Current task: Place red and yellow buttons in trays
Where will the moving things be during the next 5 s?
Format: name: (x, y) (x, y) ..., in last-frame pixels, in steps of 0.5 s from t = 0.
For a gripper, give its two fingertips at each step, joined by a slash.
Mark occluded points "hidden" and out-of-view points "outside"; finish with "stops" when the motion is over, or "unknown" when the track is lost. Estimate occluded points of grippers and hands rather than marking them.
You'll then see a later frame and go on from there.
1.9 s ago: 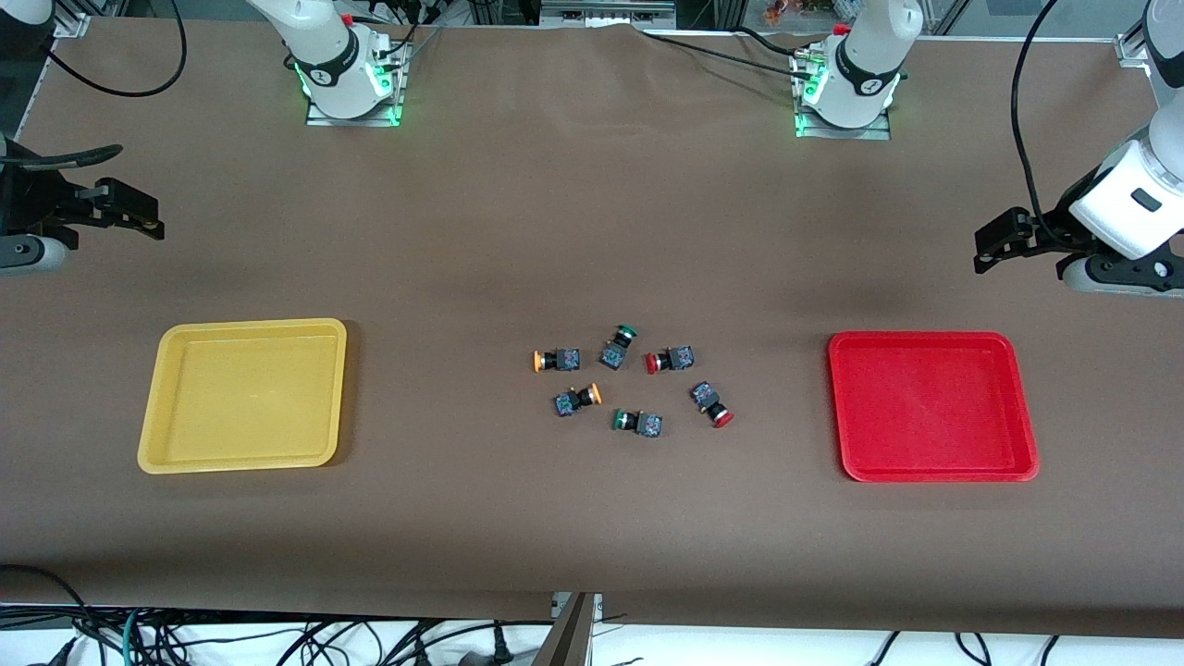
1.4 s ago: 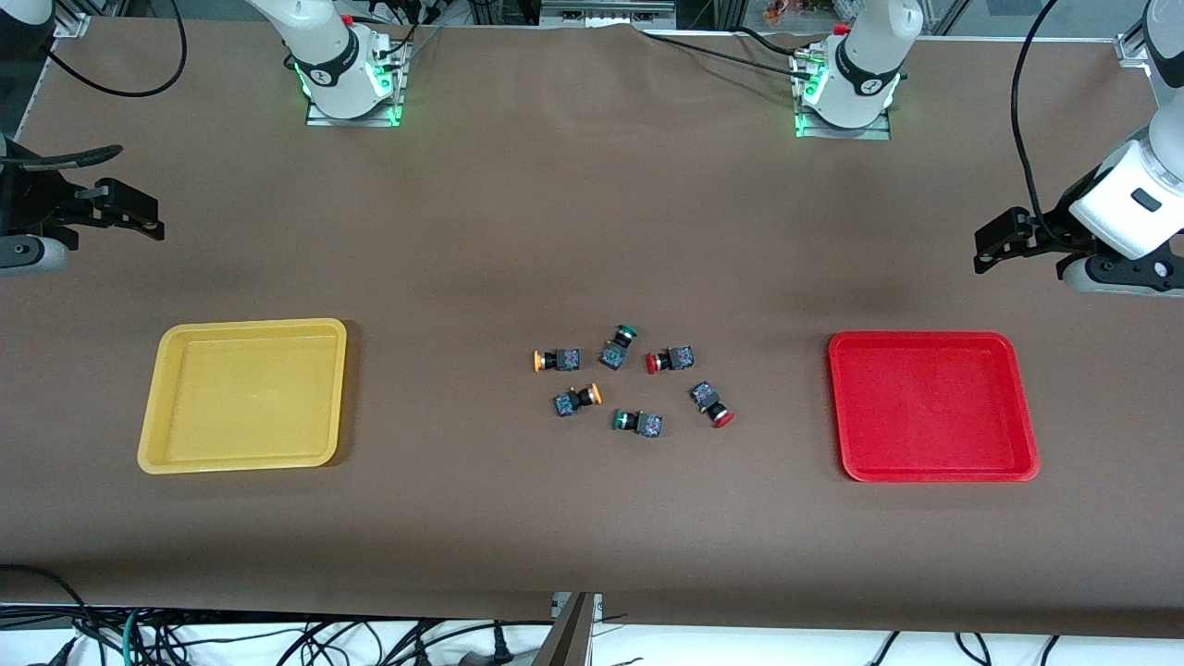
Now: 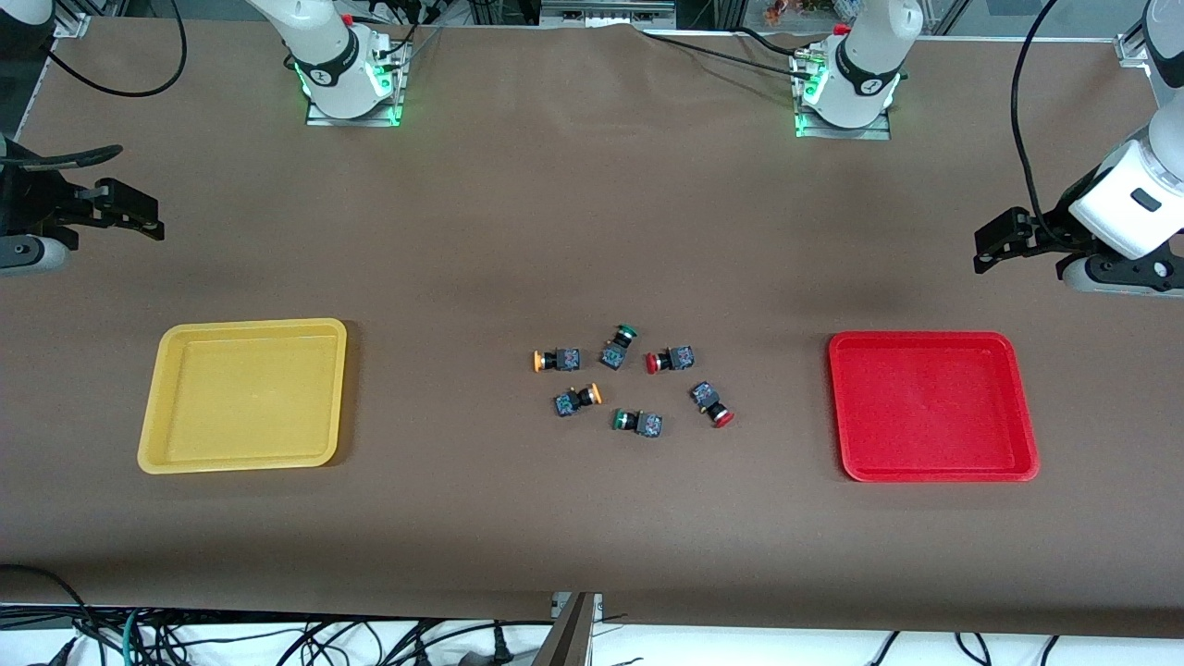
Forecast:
robot's left gripper: (979, 266)/(1055, 272) (977, 266)/(1053, 271) (977, 266)/(1052, 271) (977, 266)/(1052, 271) (977, 266)/(1052, 271) (977, 266)/(1053, 271) (977, 266)/(1053, 271) (976, 266)/(1052, 271) (902, 257)/(977, 263) (758, 277)/(825, 273) (723, 312)/(785, 302)
robot's right gripper: (80, 242)/(158, 234) (80, 243)/(158, 234) (79, 243)/(158, 235) (79, 248)/(158, 240) (89, 262)/(166, 254) (114, 296)/(186, 288) (211, 338)/(276, 341) (339, 356)/(392, 377) (441, 352)/(478, 387) (499, 347)/(524, 388) (529, 340)/(549, 382)

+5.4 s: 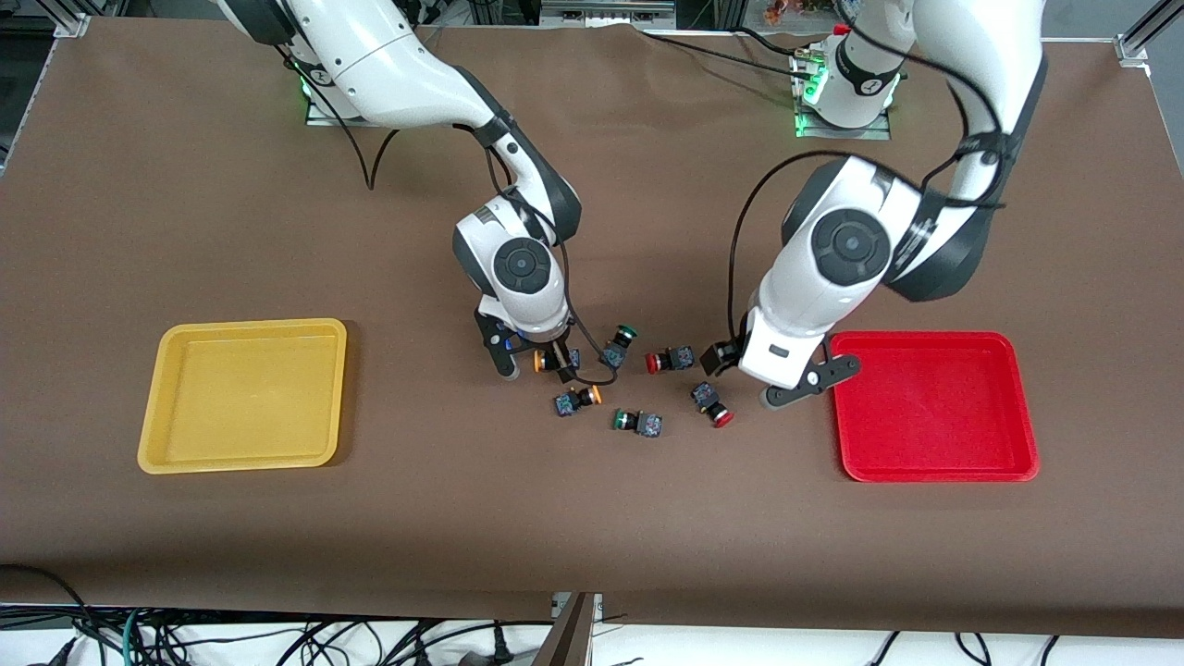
yellow push button: (557, 361) (557, 361) (557, 361) (557, 361) (556, 359) (555, 357) (548, 368) (445, 373) (344, 372) (243, 371) (211, 370)
red push button: (712, 405) (712, 405) hidden hidden hidden (730, 418) hidden (908, 396) (895, 394) (881, 393) (877, 394)
robot's left gripper: (715, 368)/(768, 347) (702, 404)/(741, 372) (694, 411)/(729, 379) (692, 412)/(723, 383) (699, 406)/(714, 392) (713, 415)/(729, 401) (794, 392)/(818, 385) (891, 384)/(916, 385) (867, 390)/(888, 391) (860, 390)/(897, 393) (874, 383)/(930, 389)
robot's right gripper: (543, 330)/(563, 372) (546, 328)/(564, 370) (547, 329)/(565, 371) (547, 330)/(565, 372) (548, 333)/(565, 374) (553, 345)/(562, 366) (545, 357)/(556, 375) (438, 361)/(456, 377) (292, 367)/(315, 377) (214, 367)/(238, 373) (195, 366)/(218, 369)

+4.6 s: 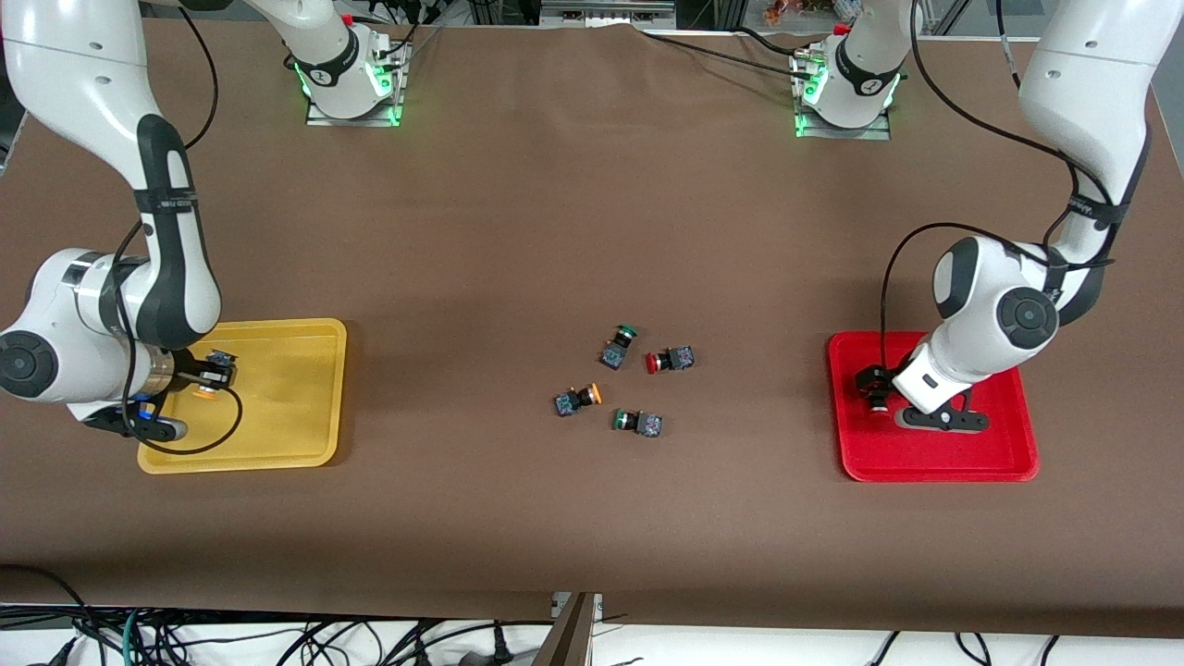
red push button: (670, 359) (670, 359) (670, 359) (670, 359) (670, 359) (670, 359) (670, 359) (689, 370) (769, 386) (871, 399) (955, 398)
robot's left gripper: (863, 392)/(910, 395) (857, 377)/(914, 385) (743, 341)/(796, 365) (682, 326)/(718, 365) (680, 325)/(699, 369) (671, 329)/(686, 371) (672, 340)/(682, 366) (688, 359)/(697, 378) (750, 373)/(762, 393) (865, 390)/(884, 408) (945, 387)/(968, 398)
robot's right gripper: (204, 367)/(228, 373) (197, 365)/(219, 369) (207, 369)/(229, 372) (196, 370)/(235, 375) (217, 377)/(265, 385) (311, 370)/(356, 391) (408, 358)/(444, 393) (499, 369)/(522, 411) (535, 374)/(553, 417) (556, 372)/(573, 413) (558, 375)/(575, 416)

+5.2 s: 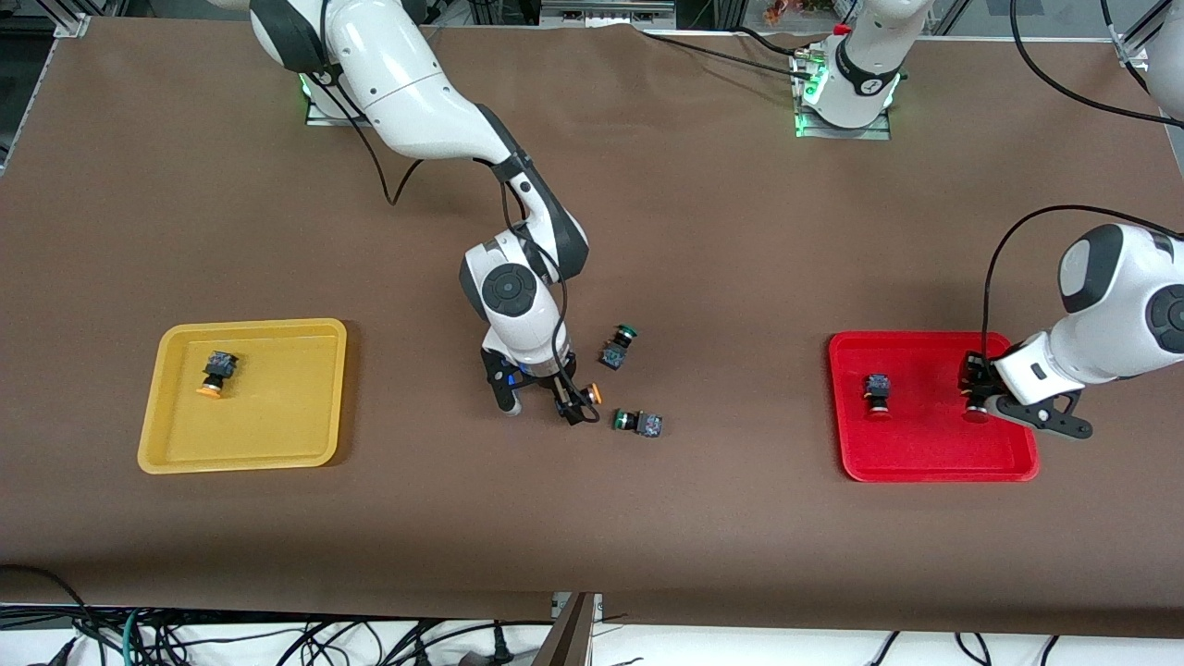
yellow push button: (577, 400) (577, 400) (571, 401) (523, 397) (408, 381) (292, 372) (269, 384) (274, 390) stops
red push button: (977, 394) (956, 399) (944, 403) stops
robot's left gripper: (961, 383)/(984, 392) (941, 391)/(962, 391) (923, 399)/(951, 397) (948, 400)/(1001, 402) (1000, 372)/(1062, 371) (1019, 335)/(1088, 336) (1018, 317)/(1089, 319) (1004, 292)/(1078, 292) (1001, 287)/(1075, 287) (1002, 287)/(1075, 286) (1004, 274)/(1078, 274)
robot's right gripper: (558, 376)/(575, 417) (560, 382)/(574, 416) (563, 395)/(571, 414) (505, 397)/(520, 415) (385, 386)/(406, 399) (278, 380)/(302, 386) (242, 392)/(266, 395) (260, 396)/(282, 398) (246, 396)/(292, 399) (201, 392)/(257, 391) (151, 347)/(214, 344)

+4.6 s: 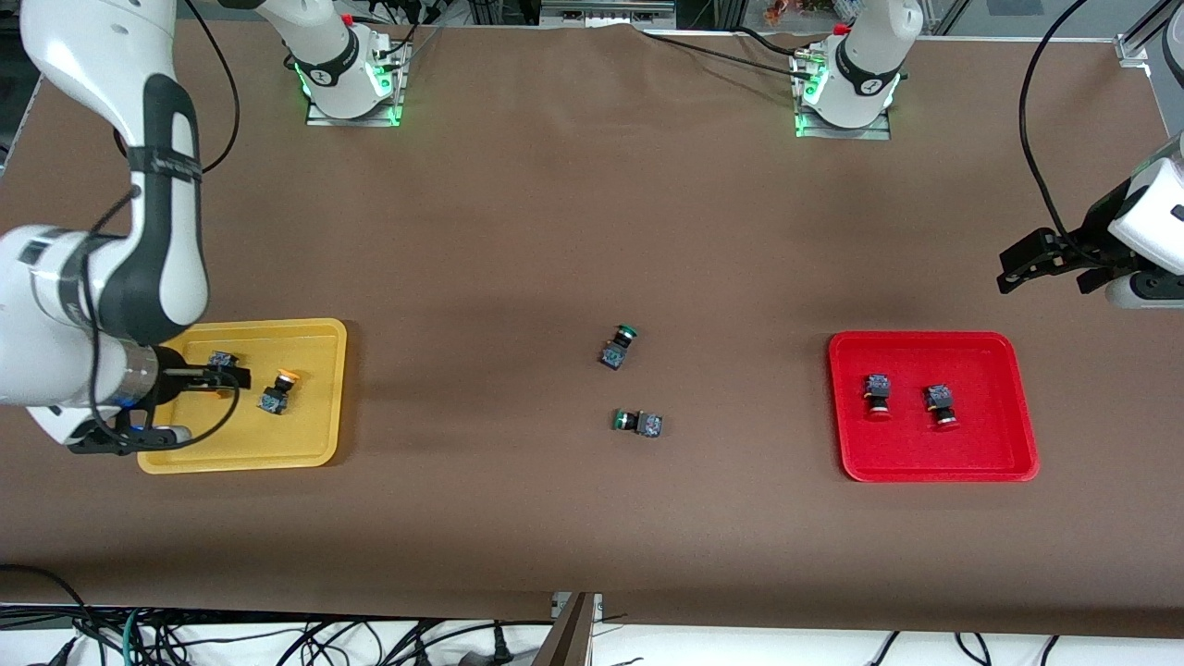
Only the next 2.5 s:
robot's left gripper: (1003, 286)/(1076, 286) (1003, 271)/(1077, 271) (1003, 265)/(1078, 265) (995, 260)/(1068, 260) stops
robot's right gripper: (186, 384)/(245, 383) (138, 331)/(203, 326) (116, 278)/(191, 265) (62, 231)/(146, 216) (76, 208)/(156, 194) (83, 219)/(163, 204)

